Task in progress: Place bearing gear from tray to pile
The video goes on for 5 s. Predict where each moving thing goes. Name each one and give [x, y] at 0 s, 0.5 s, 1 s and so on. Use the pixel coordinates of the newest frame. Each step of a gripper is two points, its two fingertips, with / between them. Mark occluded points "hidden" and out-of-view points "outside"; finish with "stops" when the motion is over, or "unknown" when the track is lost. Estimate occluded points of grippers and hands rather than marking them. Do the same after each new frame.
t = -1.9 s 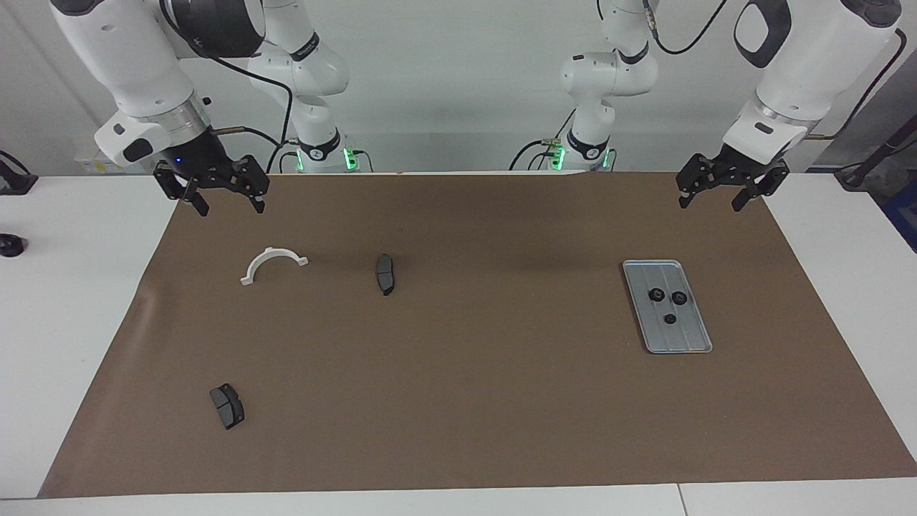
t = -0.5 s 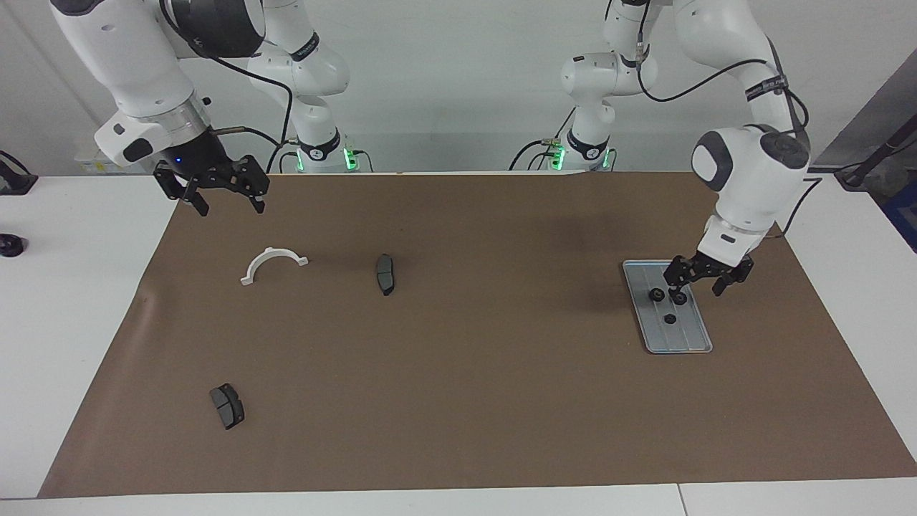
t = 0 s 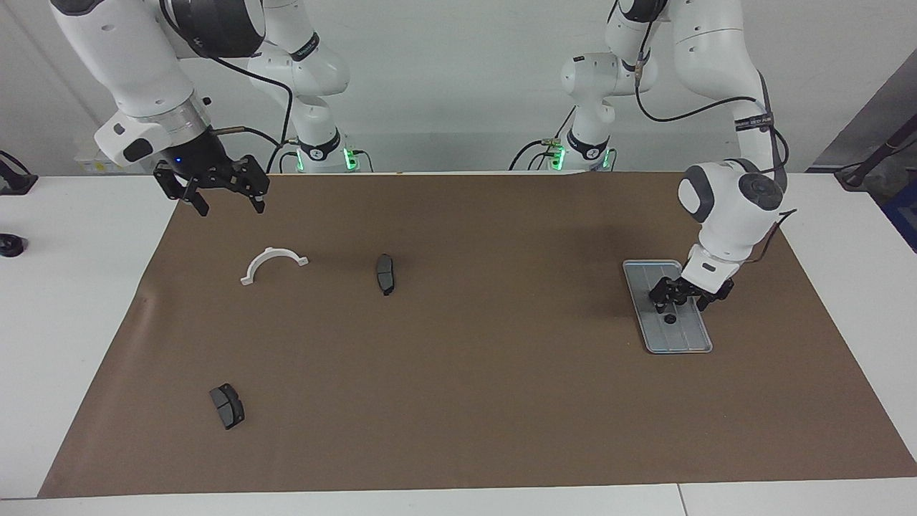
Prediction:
small black bearing gear: [669, 318] [669, 318] [669, 318] [669, 318] [658, 318] [622, 322] [509, 345] [503, 353] stops
robot's left gripper: [661, 313]/[697, 310] [666, 322]/[688, 320] [667, 322]/[681, 320] [669, 322]/[678, 321] [680, 316]/[690, 315] [576, 329]/[586, 327] [504, 348]/[513, 346] [498, 348]/[515, 344] [544, 337]/[578, 321] [636, 311]/[662, 287] [664, 306]/[684, 284]
robot's right gripper: [206, 212]/[258, 209] [206, 212]/[258, 209] [206, 212]/[258, 209] [206, 212]/[258, 209] [206, 212]/[258, 209] [206, 212]/[258, 209] [209, 212]/[261, 209] [210, 212]/[262, 209] [218, 212]/[270, 208] [310, 253]/[359, 244] [408, 310]/[453, 302]

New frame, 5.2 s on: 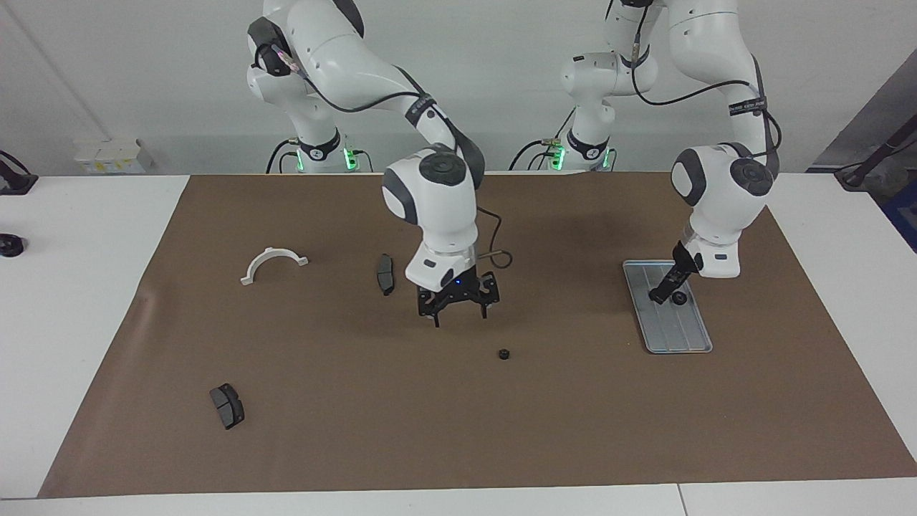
small black bearing gear: [503, 354] [503, 354] [503, 354] [503, 354] [503, 354] [503, 356] [500, 359] [443, 373] [352, 395] [282, 390] [267, 377]
black bearing gear: [656, 294] [656, 294] [656, 294] [656, 294] [652, 296] [647, 298] [643, 298] [591, 312] [507, 334] [476, 334] [476, 334]
robot's left gripper: [659, 301]/[679, 279] [651, 299]/[661, 284] [651, 301]/[660, 288] [653, 299]/[659, 291] [665, 300]/[673, 292] [643, 302]/[652, 294] [640, 302]/[650, 295] [594, 313]/[605, 308] [496, 341]/[508, 337] [469, 334]/[483, 330] [531, 327]/[560, 307]
robot's right gripper: [442, 328]/[485, 321] [470, 356]/[510, 346] [483, 356]/[520, 347] [487, 356]/[517, 348] [492, 359]/[511, 354] [495, 362]/[509, 359] [491, 366]/[501, 364] [440, 383]/[452, 381] [345, 404]/[358, 402] [275, 395]/[288, 393] [260, 381]/[272, 380]

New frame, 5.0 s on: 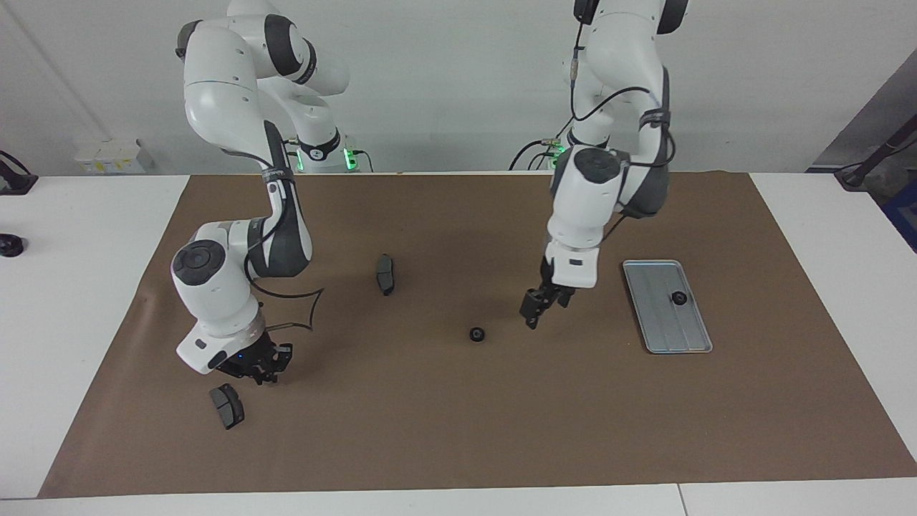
black bearing gear: [476, 334] [476, 334] [476, 334] [476, 334] [476, 334] [476, 334] [476, 334] [476, 334] [473, 335] [461, 342] [414, 360]
black bearing gear: [679, 298] [679, 298] [679, 298] [679, 298] [679, 298] [679, 298] [679, 298] [679, 298] [679, 301] [648, 310] [578, 325]
robot's left gripper: [533, 327]/[561, 307] [643, 321]/[658, 293] [687, 308]/[697, 281] [680, 305]/[687, 286] [681, 307]/[687, 290] [677, 306]/[685, 287] [677, 308]/[685, 290] [681, 305]/[685, 296] [692, 306]/[696, 296] [650, 316]/[658, 308] [573, 327]/[586, 321]
robot's right gripper: [260, 381]/[272, 380] [251, 369]/[265, 367] [244, 368]/[278, 364] [372, 350]/[405, 344] [447, 328]/[478, 321] [467, 335]/[496, 327] [457, 338]/[483, 331] [459, 336]/[483, 330] [461, 338]/[478, 333] [457, 341]/[471, 338] [400, 368]/[416, 365]

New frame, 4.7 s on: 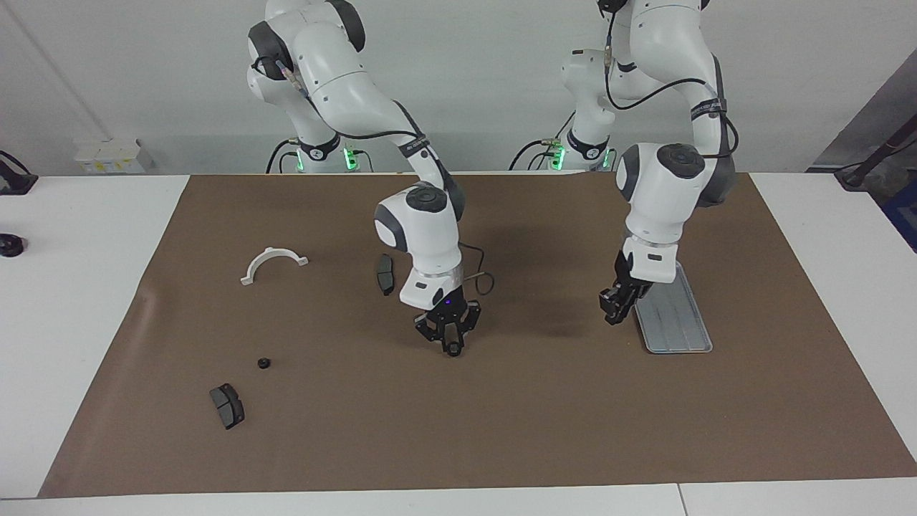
black bearing gear: [453, 348] [382, 370] [315, 390] [294, 399] [293, 407] stops
black bearing gear: [613, 315] [548, 334] [487, 351] stops
robot's left gripper: [615, 322]/[625, 315] [532, 340]/[545, 335] [481, 354]/[494, 351] [476, 350]/[490, 346] [495, 346]/[528, 334] [603, 312]/[640, 303] [671, 293]/[710, 288] [722, 263]/[765, 262] [695, 217]/[743, 220] [677, 215]/[724, 215] [682, 214]/[728, 214]
robot's right gripper: [445, 349]/[460, 345] [358, 379]/[374, 375] [293, 392]/[310, 388] [277, 400]/[294, 396] [274, 400]/[305, 394] [347, 386]/[378, 378] [454, 351]/[481, 342] [470, 358]/[494, 350] stops

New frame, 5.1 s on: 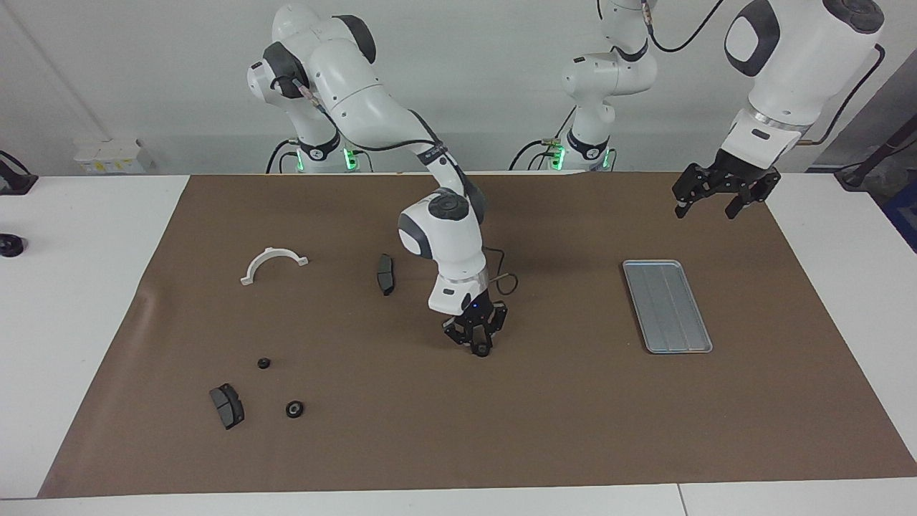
black bearing gear: [481, 348] [467, 359] [410, 372] [327, 386] [306, 364] [306, 349] stops
robot's right gripper: [473, 352]/[488, 347] [467, 357]/[482, 352] [405, 378]/[420, 374] [318, 389]/[335, 383] [291, 365]/[307, 361] [294, 347]/[310, 343] [281, 337]/[311, 330] [257, 287]/[292, 281] [243, 227]/[283, 228] [226, 206]/[277, 209] [193, 209]/[247, 206]

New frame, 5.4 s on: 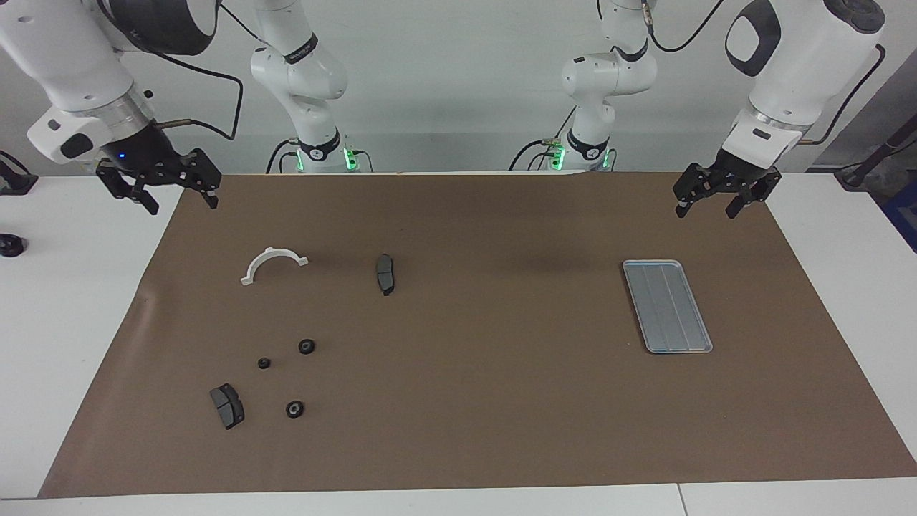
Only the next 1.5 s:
robot's right gripper: [157, 210]/[212, 205] [148, 208]/[204, 204] [163, 209]/[219, 203] [194, 219]/[249, 213]

